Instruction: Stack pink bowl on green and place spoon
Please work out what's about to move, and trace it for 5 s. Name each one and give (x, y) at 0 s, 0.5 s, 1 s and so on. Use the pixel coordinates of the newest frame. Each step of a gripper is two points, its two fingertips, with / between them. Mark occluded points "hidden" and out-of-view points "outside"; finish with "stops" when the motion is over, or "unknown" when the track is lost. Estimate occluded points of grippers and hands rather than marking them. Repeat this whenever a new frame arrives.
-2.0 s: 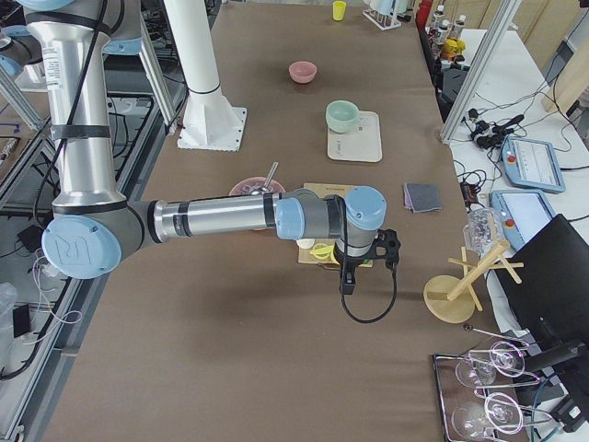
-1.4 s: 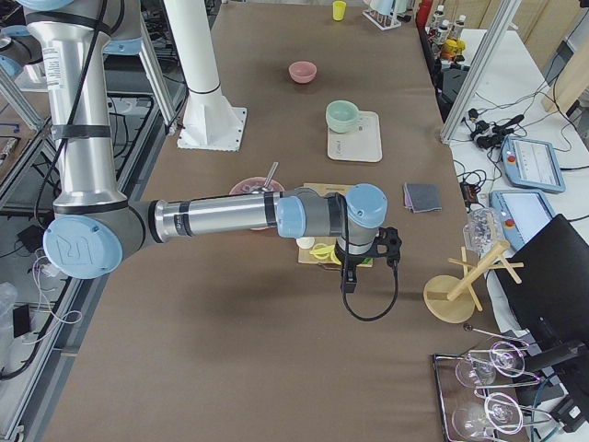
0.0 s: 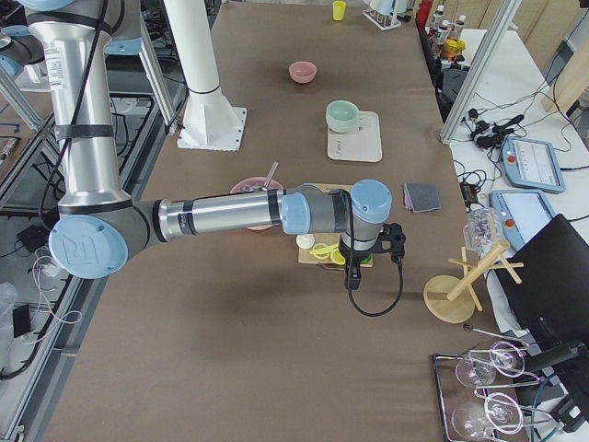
robot's left gripper: outside outside outside outside outside outside outside (325, 26)/(327, 31) (308, 53)/(310, 59) (301, 58)/(303, 66) (301, 62)/(302, 68)
robot's right gripper: (348, 252)/(349, 283) (347, 250)/(348, 282) (348, 249)/(350, 280) (348, 251)/(349, 282) (348, 248)/(350, 278) (349, 244)/(352, 274) (348, 242)/(351, 273) (348, 242)/(350, 272) stops

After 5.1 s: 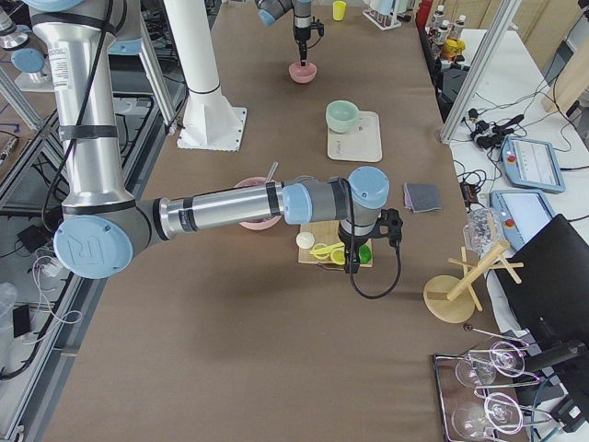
small pink bowl: (303, 72) (303, 67) (309, 63) (329, 59) (347, 54) (348, 56) (349, 56) (349, 57) (348, 65) (346, 76) (344, 87)
white spoon: hidden hidden (334, 213) (334, 213) (334, 213) (334, 213) (334, 213) (334, 213) (340, 206) (348, 196) (355, 187)
robot's left gripper: (301, 63)/(302, 68) (301, 65)/(301, 66) (305, 54)/(305, 54) (330, 47)/(330, 47) (340, 49)/(341, 49) (341, 49)/(342, 50) (342, 50)/(342, 51) (342, 51)/(343, 51) (343, 51)/(343, 52) (344, 64)/(344, 65) (339, 82)/(340, 82)
robot's right gripper: (346, 238)/(348, 268) (347, 236)/(349, 266) (358, 218)/(360, 247) (359, 190)/(364, 214) (354, 195)/(361, 216) (344, 199)/(350, 218) (342, 205)/(347, 221) (341, 209)/(344, 218) (343, 206)/(345, 210) (357, 193)/(358, 197) (364, 185)/(364, 189)

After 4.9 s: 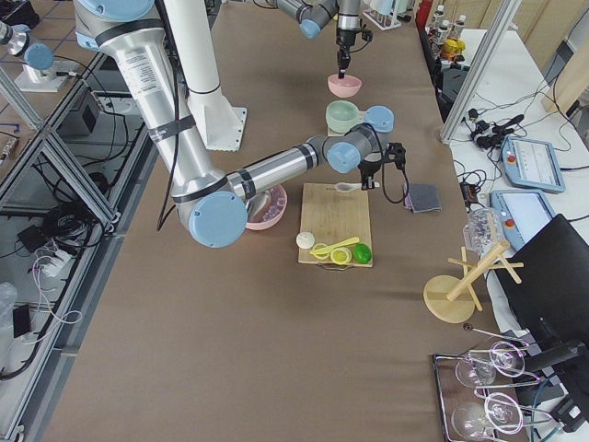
small pink bowl: (344, 86) (342, 97) (342, 102) (343, 106) stops
white spoon: (355, 187) (357, 185) (358, 183) (360, 181) (360, 169) (357, 138) (355, 110) (352, 105) (350, 103) (350, 112) (350, 112)
robot's left gripper: (340, 78)/(340, 79) (338, 92)/(338, 93) (338, 97)/(338, 97) (339, 99)/(339, 100) (341, 91)/(345, 95) (361, 61)/(367, 64) (364, 40)/(366, 43) (363, 40)/(365, 44) (363, 41)/(365, 44) (363, 40)/(366, 44) (370, 8)/(373, 13)
robot's right gripper: (363, 186)/(364, 190) (365, 184)/(366, 188) (365, 185)/(366, 189) (365, 185)/(366, 189) (373, 167)/(373, 170) (372, 116)/(372, 120) (362, 110)/(362, 114) (356, 103)/(356, 107) (356, 101)/(356, 104) (355, 93)/(356, 109) (356, 107)/(357, 125)

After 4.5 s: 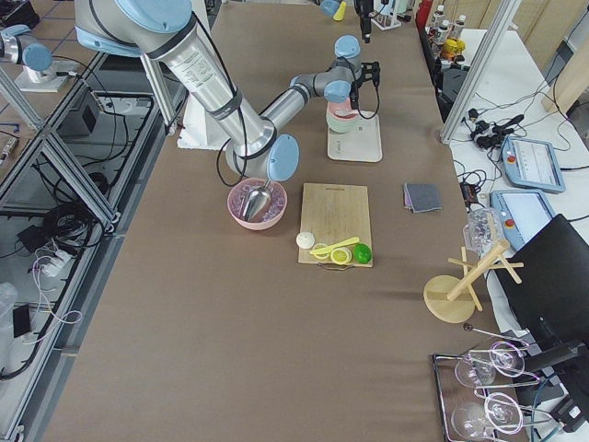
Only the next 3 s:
robot's left gripper: (363, 40)/(366, 44) (370, 8)/(373, 13) outside outside outside outside outside
robot's right gripper: (355, 93)/(356, 109) (356, 107)/(357, 125) (359, 170)/(363, 189) (351, 257)/(359, 285) (339, 275)/(343, 306) (338, 271)/(341, 303) (338, 268)/(341, 300)

